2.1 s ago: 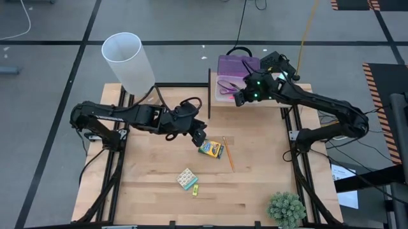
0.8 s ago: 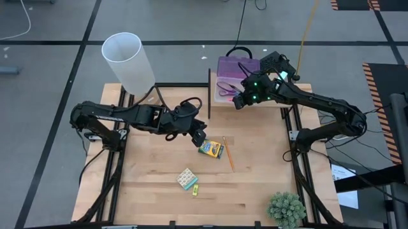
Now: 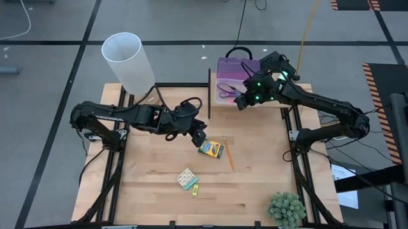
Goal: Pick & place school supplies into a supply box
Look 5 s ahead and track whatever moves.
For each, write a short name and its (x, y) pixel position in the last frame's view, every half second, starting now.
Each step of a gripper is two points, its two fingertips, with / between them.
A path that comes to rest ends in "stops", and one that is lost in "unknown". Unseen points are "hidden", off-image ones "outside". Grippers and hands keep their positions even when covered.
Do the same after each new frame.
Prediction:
robot's left gripper: (205, 123)/(207, 125) (202, 131)/(204, 134) (202, 149)/(204, 152) (201, 156)/(202, 159) stops
robot's right gripper: (234, 100)/(234, 100) (243, 105)/(243, 105) (246, 130)/(246, 130) (238, 156)/(238, 156) (228, 161)/(234, 159) (227, 164)/(235, 159) (229, 165)/(236, 159) (228, 163)/(235, 158) (234, 162)/(237, 160) stops

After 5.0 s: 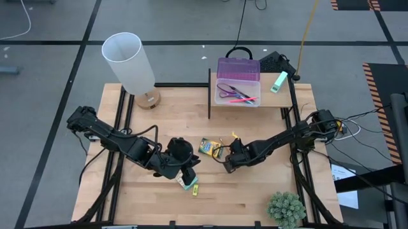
orange pencil: (228, 155) (229, 151) (231, 146) (236, 140) (238, 135) (238, 122) (238, 106) (237, 95) (237, 89) stops
robot's left gripper: (199, 158)/(201, 161) (199, 158)/(201, 161) (199, 158)/(201, 161) (199, 157)/(201, 160) (199, 157)/(201, 160) (200, 155)/(202, 158) (201, 151)/(203, 154) (202, 148)/(204, 150) (202, 147)/(204, 150) (203, 144)/(205, 146) (203, 144)/(205, 146)
robot's right gripper: (236, 160)/(236, 159) (238, 157)/(238, 156) (239, 154)/(239, 153) (244, 150)/(244, 150) (246, 146)/(246, 146) (246, 132)/(247, 132) (248, 118)/(248, 117) (245, 104)/(245, 104) (247, 94)/(247, 93) (248, 91)/(248, 91) (249, 96)/(249, 95)

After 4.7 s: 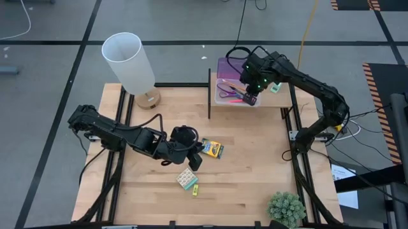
robot's left gripper: (203, 144)/(205, 146) (203, 144)/(205, 147) (203, 146)/(205, 148) (202, 151)/(204, 154) (198, 163)/(200, 166) (191, 186)/(195, 192) (198, 192)/(202, 197) (197, 196)/(201, 199) (177, 187)/(181, 192) (166, 177)/(173, 184) (180, 174)/(187, 180)
robot's right gripper: (248, 93)/(248, 92) (249, 95)/(250, 94) (249, 95)/(251, 91) (255, 99)/(258, 95) (255, 122)/(257, 118) (245, 151)/(246, 146) (246, 168)/(247, 162) (245, 176)/(245, 169) (239, 162)/(241, 155) (235, 151)/(238, 146) (234, 155)/(237, 151)

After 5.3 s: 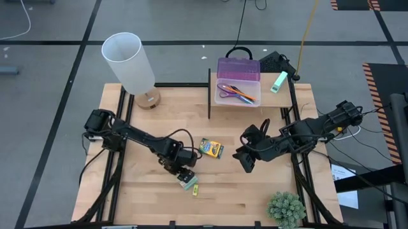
teal and white patterned pack: (187, 179) (187, 179) (187, 179) (187, 180) (187, 181) (187, 181) (186, 179) (187, 174) (188, 171) (189, 169) (191, 168)
robot's left gripper: (176, 175)/(183, 180) (176, 175)/(181, 180) (176, 177)/(180, 180) (178, 180)/(179, 181) (178, 181)/(178, 181) (178, 180)/(178, 180) (176, 176)/(176, 176) (179, 168)/(179, 168) (180, 165)/(180, 165) (181, 162)/(181, 162) (182, 161)/(182, 161)
robot's right gripper: (233, 155)/(237, 151) (233, 155)/(236, 151) (233, 155)/(236, 150) (233, 155)/(236, 150) (233, 155)/(236, 150) (226, 161)/(229, 157) (218, 158)/(221, 155) (213, 159)/(215, 154) (192, 161)/(195, 151) stops

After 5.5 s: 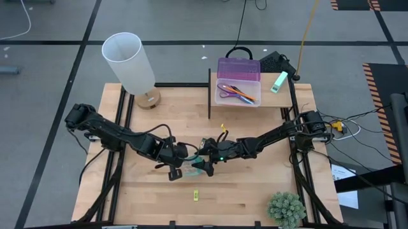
teal and white patterned pack: (192, 166) (193, 165) (194, 165) (194, 164) (195, 164) (205, 160) (222, 136) (238, 103) (245, 83) (249, 84) (248, 88)
robot's left gripper: (183, 161)/(183, 161) (185, 160)/(185, 160) (185, 160)/(185, 160) (186, 159)/(186, 159) (182, 158)/(184, 163) (170, 155)/(174, 163) (172, 150)/(175, 156) (174, 142)/(177, 147) (174, 138)/(178, 143) (174, 137)/(179, 142) (177, 135)/(181, 139)
robot's right gripper: (192, 164)/(195, 154) (193, 163)/(195, 155) (194, 163)/(195, 158) (194, 162)/(195, 160) (195, 162)/(195, 161) (202, 164)/(202, 164) (225, 133)/(225, 133) (240, 99)/(240, 99) (245, 81)/(246, 81) (249, 85)/(249, 85) (247, 86)/(248, 86)

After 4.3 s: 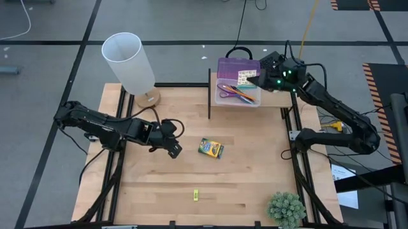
teal and white patterned pack: (247, 80) (248, 87) (247, 89) (247, 91) stops
robot's left gripper: (174, 138)/(178, 142) (177, 136)/(181, 140) (177, 135)/(181, 139) (177, 135)/(181, 139) (177, 135)/(181, 139) (177, 135)/(181, 139) (177, 138)/(181, 142) (178, 155)/(183, 158) (175, 188)/(182, 189) (187, 197)/(194, 198) (189, 195)/(200, 195)
robot's right gripper: (247, 79)/(247, 79) (248, 86)/(248, 86) (248, 88)/(249, 88) (247, 87)/(249, 89) (250, 84)/(254, 88) (256, 82)/(260, 86) (255, 87)/(258, 89) (256, 104)/(259, 106) (254, 117)/(257, 118) (254, 121)/(257, 121) (254, 123)/(256, 120)

